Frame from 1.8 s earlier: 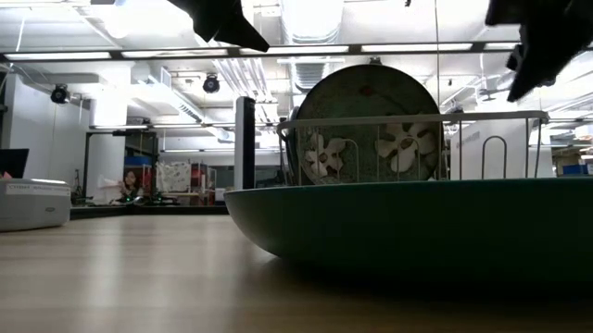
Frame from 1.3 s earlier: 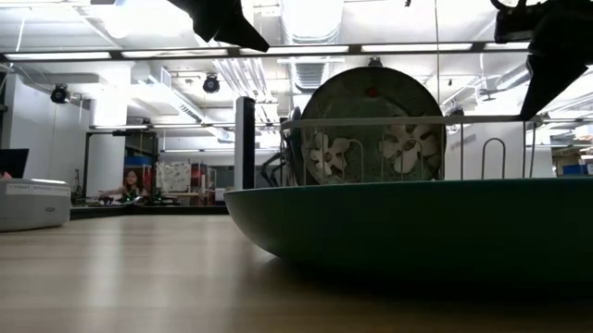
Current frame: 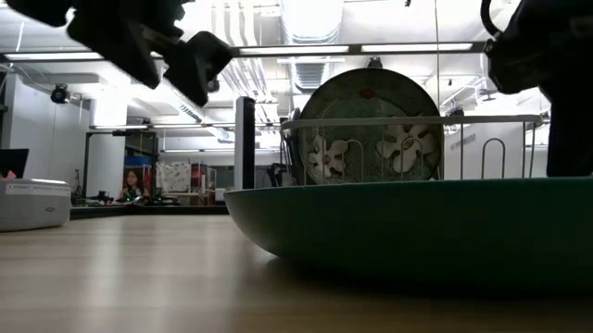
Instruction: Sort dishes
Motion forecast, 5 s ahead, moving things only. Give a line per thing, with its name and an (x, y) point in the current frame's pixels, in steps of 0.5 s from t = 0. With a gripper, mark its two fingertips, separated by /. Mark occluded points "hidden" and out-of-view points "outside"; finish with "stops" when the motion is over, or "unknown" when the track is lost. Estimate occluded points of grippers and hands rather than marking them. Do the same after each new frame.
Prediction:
plain green plate: (477, 231) (477, 233) (477, 233) (459, 239) (454, 28) (378, 2) (411, 10) (426, 23) (429, 38) (430, 45) (423, 18)
robot's left gripper: (202, 102)/(158, 86) (178, 125)/(124, 108) (178, 121)/(123, 103) (185, 116)/(130, 97) (178, 116)/(123, 98) (225, 87)/(199, 86) (251, 36)/(247, 49) outside/(256, 12) (257, 11)/(260, 25) outside outside
robot's right gripper: (564, 193)/(571, 201) (535, 181)/(554, 199) (535, 220)/(556, 233) (502, 233)/(506, 235) (467, 55)/(467, 55) outside outside outside (468, 22)/(468, 22) (468, 2)/(468, 2) outside

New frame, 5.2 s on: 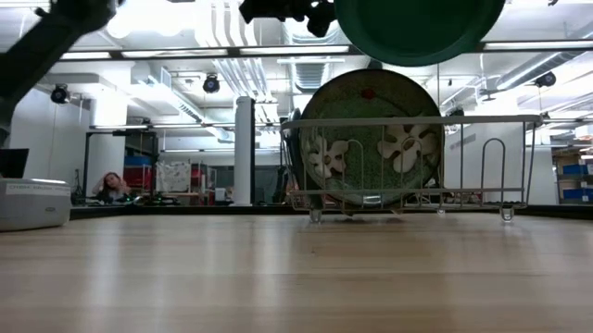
plain green plate: (420, 6) (418, 2) (408, 0) (391, 0) (379, 0) (368, 0) (363, 0) (367, 0) (394, 7) (423, 35) (436, 65)
robot's left gripper: (351, 4)/outside outside outside outside outside outside outside outside outside outside outside
robot's right gripper: outside outside outside outside outside outside outside outside outside (455, 30)/(458, 29) (464, 61)/(468, 60)

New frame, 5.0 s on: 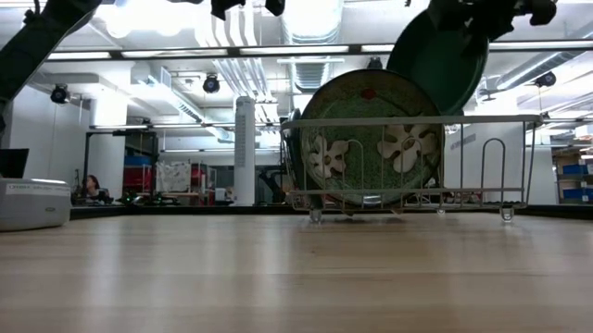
plain green plate: (435, 63) (438, 91) (438, 111) (438, 130) (437, 142) (439, 142) stops
robot's right gripper: (464, 59)/(468, 59) (466, 79)/(470, 79) (463, 90)/(467, 89) (457, 106)/(462, 105) (455, 108)/(466, 106) (455, 101)/(472, 99) (472, 86)/(496, 86) (504, 32)/(513, 39) outside outside outside

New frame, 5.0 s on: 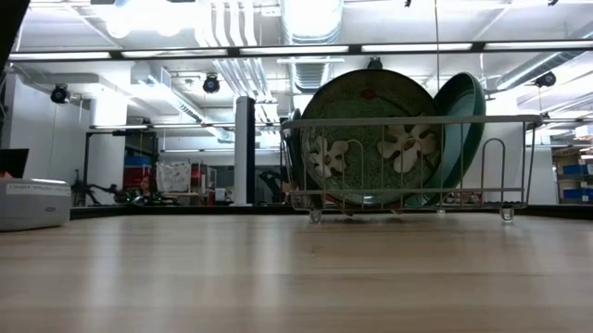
robot's left gripper: outside outside outside outside (204, 56)/(200, 53) (196, 97)/(200, 98) (144, 111)/(155, 117) (113, 113)/(126, 118) stops
robot's right gripper: outside outside outside outside (463, 35)/(463, 35) (466, 59)/(466, 59) (462, 66)/(462, 66) (460, 73)/(460, 73) stops

